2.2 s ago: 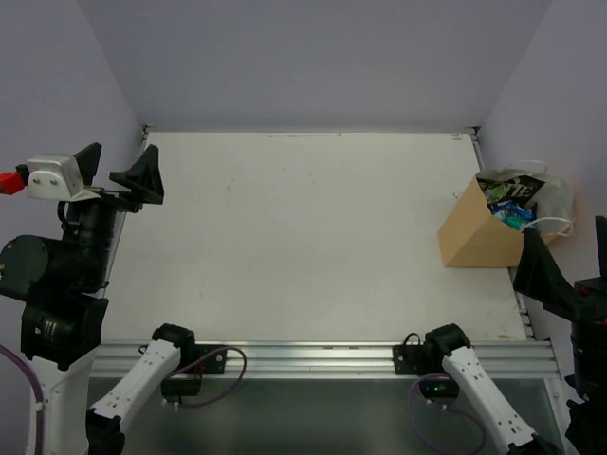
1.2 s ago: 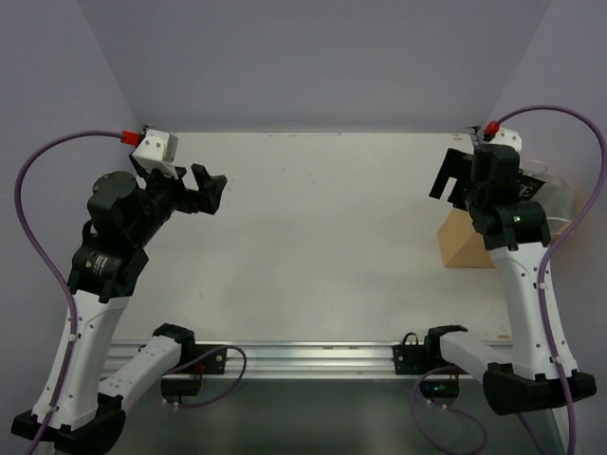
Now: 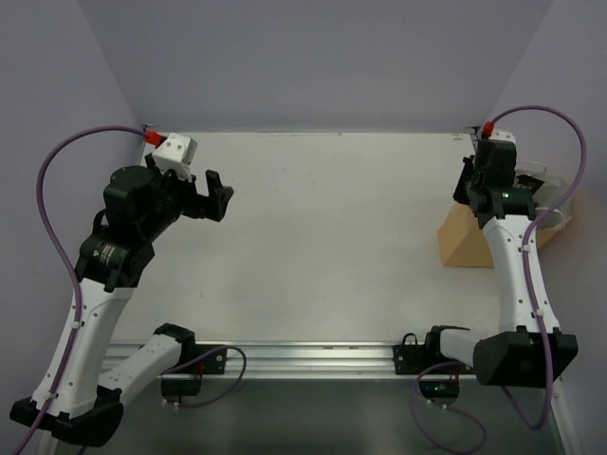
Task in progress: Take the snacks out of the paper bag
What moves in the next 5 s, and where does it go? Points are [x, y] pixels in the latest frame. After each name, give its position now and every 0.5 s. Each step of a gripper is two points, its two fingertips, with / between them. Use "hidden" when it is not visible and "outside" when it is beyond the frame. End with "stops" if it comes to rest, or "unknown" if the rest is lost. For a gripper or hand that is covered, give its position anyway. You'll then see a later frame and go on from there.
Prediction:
brown paper bag: [502, 222] [453, 222] [387, 218] [385, 217] [385, 217] [385, 217] [385, 217] [384, 216] [383, 215] [385, 210] [393, 202]
small light green packet: hidden hidden [368, 192] [366, 191] [366, 191] [366, 191] [366, 191] [365, 191] [364, 191] [369, 185] [376, 177]
teal candy bag: hidden hidden [384, 221] [380, 220] [380, 220] [380, 220] [380, 220] [380, 220] [379, 220] [379, 215] [380, 204]
large brown chip bag: [508, 197] hidden [387, 197] [384, 195] [384, 195] [384, 195] [384, 195] [382, 195] [382, 195] [386, 191] [396, 184]
robot's left gripper: [195, 177]/[232, 189] [196, 171]/[233, 183] [197, 167]/[235, 178] [202, 168]/[239, 180] [212, 173]/[246, 188] [215, 174]/[248, 189] [218, 175]/[250, 191] [218, 176]/[251, 192] [219, 176]/[251, 192] [220, 177]/[252, 192] [235, 175]/[265, 188]
robot's right gripper: [464, 191]/[466, 192] [415, 190]/[415, 190] [336, 163]/[353, 165] [423, 144]/[450, 148] [430, 175]/[446, 178] [427, 173]/[444, 173] [423, 178]/[435, 178] [403, 181]/[415, 178] [397, 174]/[408, 170] [402, 167]/[402, 167] [419, 161]/[420, 161]

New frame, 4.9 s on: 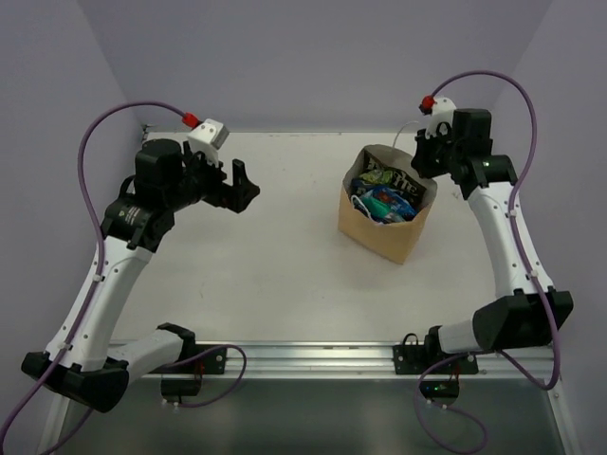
brown paper bag: [387, 203] [401, 200] [395, 201] [382, 207] [380, 210] [377, 216] [375, 216] stops
small blue snack bar: [392, 200] [391, 193] [385, 196] [375, 204] [377, 209] [378, 219] hidden hidden hidden [268, 235] [268, 243]
small light green packet: [376, 177] hidden hidden [367, 183] hidden hidden hidden hidden hidden [359, 194] hidden
teal candy bag: [378, 208] [382, 198] [376, 201] [368, 214] [368, 220] [369, 231] [370, 229] [369, 229] [367, 227] stops
large brown chip bag: [392, 185] [403, 182] [397, 183] [385, 189] [383, 193] [380, 200] stops
blue and white snack bag: [368, 203] [375, 200] [371, 204] [361, 220] [361, 226] [360, 236] [360, 235] [359, 235] [357, 233] stops
robot's left gripper: [228, 175]/[259, 189] [292, 181]/[317, 198] [337, 181]/[361, 199] [342, 200]/[360, 220] [352, 200]/[358, 222] [355, 205]/[358, 225] [361, 203]/[364, 220] [365, 210]/[366, 217] [357, 212]/[357, 212] [257, 209]/[257, 209] [272, 187]/[300, 203]
robot's right gripper: [414, 162]/[414, 162] [419, 175]/[419, 175] [407, 178]/[408, 178] [399, 182]/[399, 182] [396, 185]/[397, 185] [393, 193]/[393, 193] [391, 194]/[391, 193] [389, 194]/[389, 194] [390, 195]/[390, 195] [396, 193]/[397, 192] [396, 192]/[396, 192]

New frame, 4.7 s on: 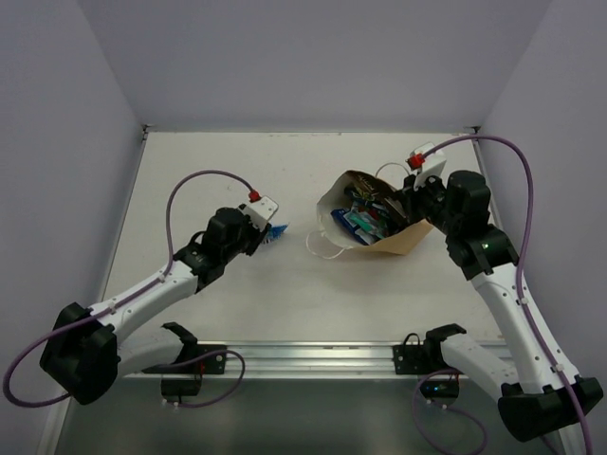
small blue snack bar: [268, 235] [267, 249] [267, 255] stops
small light green packet: [359, 194] hidden hidden hidden [322, 175] [283, 198] hidden hidden [254, 215] stops
teal candy bag: [367, 222] [370, 225] [370, 229] [369, 231] [368, 228] [367, 226] [367, 226] [370, 227] [366, 221] [312, 184] [259, 157]
dark blue chip bag: hidden hidden hidden hidden [370, 211] [370, 211] [370, 211] [374, 213] [380, 212] [382, 206] [382, 203]
blue and white snack bag: [354, 227] [356, 230] [358, 234] [358, 237] [356, 235] [355, 232] [355, 232] [358, 235] [360, 232] [359, 219] [360, 213]
robot's left gripper: [251, 224]/[261, 232] [324, 178]/[346, 192] [361, 207]/[377, 218] [368, 186]/[382, 192] [357, 185]/[357, 185] [247, 179]/[247, 179] [279, 190]/[309, 198] [350, 217]/[368, 224] [358, 223]/[358, 223] [312, 181]/[312, 181] [225, 140]/[225, 140]

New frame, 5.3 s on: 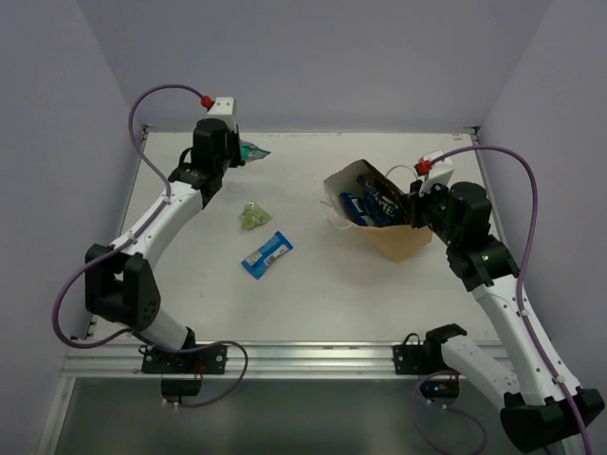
brown paper bag: [380, 210] [376, 213] [372, 216] [368, 218] [366, 219] [365, 221] [366, 220] [373, 215] [389, 211] stops
teal candy bag: [245, 153] [211, 177] [193, 190] [193, 190] [193, 190] [193, 190] [193, 190] [193, 190] [193, 190] [193, 190] hidden
dark blue chip bag: [382, 203] [377, 206] [371, 210] [363, 215] [360, 217] [356, 214] [355, 214] [336, 194] [250, 126] [288, 150] [288, 183]
large brown chip bag: [387, 196] [381, 199] [375, 202] [368, 207] [366, 209] [364, 209] [365, 208] [371, 203] [384, 196] [387, 195] [378, 197]
blue and white snack bag: [360, 212] [357, 217] [355, 224] [355, 233] [354, 236] [355, 238] [355, 235] hidden [372, 201] [376, 200] hidden
robot's left gripper: [236, 146]/[236, 146] [216, 174]/[241, 172] [327, 196]/[348, 200] [347, 212]/[367, 210] [352, 215]/[372, 210] [348, 207]/[366, 200] [359, 207]/[359, 207] [331, 173]/[331, 173] [243, 106]/[243, 106] [289, 132]/[289, 132] [259, 202]/[284, 198]
robot's right gripper: [404, 196]/[404, 195] [402, 196]/[402, 196] [389, 202]/[390, 202] [382, 207]/[382, 207] [377, 209]/[378, 209] [376, 209]/[376, 209] [376, 211]/[376, 211] [388, 207]/[388, 207] [399, 208]/[400, 208] [406, 210]/[406, 209] [404, 199]/[405, 199]

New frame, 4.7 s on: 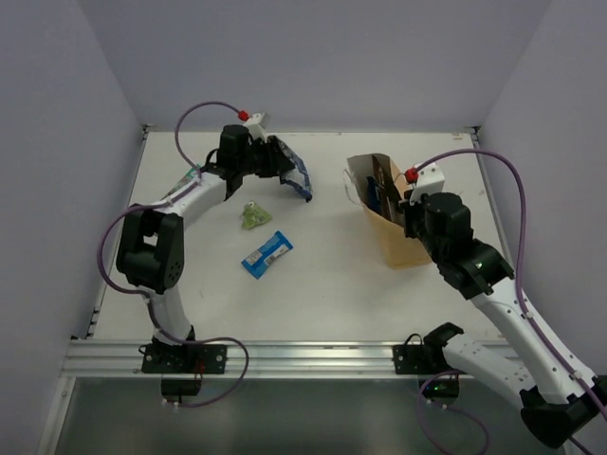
brown paper bag: [393, 211] [383, 212] [378, 211] [378, 211] [379, 209] [384, 209] [387, 209] [386, 209] [380, 213] [374, 216] [367, 216]
dark blue chip bag: [292, 170] [285, 195] [282, 205] stops
large brown chip bag: [387, 194] [370, 200] [362, 201] [360, 199] [343, 186] [279, 157] [240, 138] [251, 147] [246, 156] [241, 164] [241, 164]
blue and white snack bag: [376, 199] hidden hidden hidden hidden hidden [379, 201] [379, 203] [368, 213] [358, 221] [352, 222]
robot's left gripper: [285, 167]/[294, 166] [254, 166]/[281, 164] [329, 186]/[353, 187] [351, 208]/[354, 208] [348, 165]/[348, 165] [242, 71]/[242, 71] [273, 103]/[273, 103] [249, 152]/[256, 151] [233, 153]/[260, 147] [335, 172]/[358, 178] [335, 218]/[363, 219]
robot's right gripper: [406, 206]/[407, 206] [391, 199]/[391, 199] [375, 203]/[375, 203] [372, 203]/[372, 203] [377, 209]/[377, 209] [383, 212]/[384, 212] [397, 213]/[397, 213] [397, 216]/[397, 216] [395, 209]/[395, 209] [392, 194]/[392, 193] [378, 195]/[378, 194]

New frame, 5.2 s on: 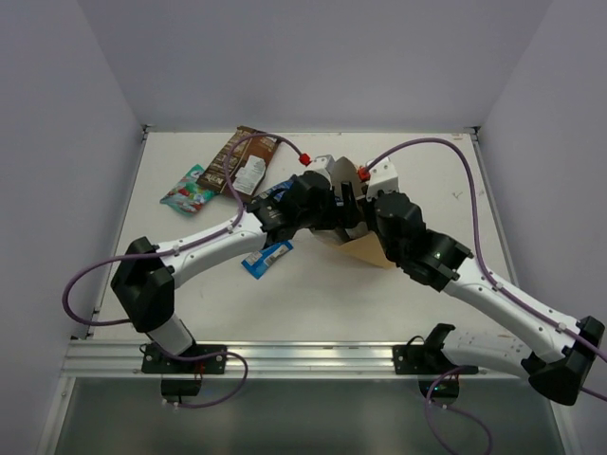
brown paper bag: [363, 216] [359, 219] [370, 215] [390, 206] [396, 205] [373, 219] [356, 211] [351, 193] [351, 195] [336, 207] [334, 227]
blue and white snack bag: [349, 223] [346, 228] [325, 211] [277, 165] [230, 169] [228, 206] [217, 228] stops
small purple candy packet: hidden hidden hidden hidden hidden [366, 247] [363, 237] [362, 216] hidden hidden [351, 250]
robot's left gripper: [331, 218]/[361, 217] [323, 221]/[348, 217] [336, 218]/[336, 218] [301, 160]/[301, 160] [233, 154]/[233, 154] [224, 200]/[224, 200] [200, 234]/[231, 224] [210, 199]/[242, 199] [270, 199]/[294, 215] [269, 177]/[295, 195] [290, 185]/[310, 210]
robot's right gripper: [372, 195]/[373, 195] [363, 201]/[363, 201] [365, 209]/[365, 209] [383, 212]/[383, 212] [398, 209]/[398, 209] [401, 194]/[401, 194] [385, 184]/[385, 183] [369, 164]/[369, 164] [360, 210]/[360, 210] [364, 203]/[364, 203] [357, 211]/[357, 211]

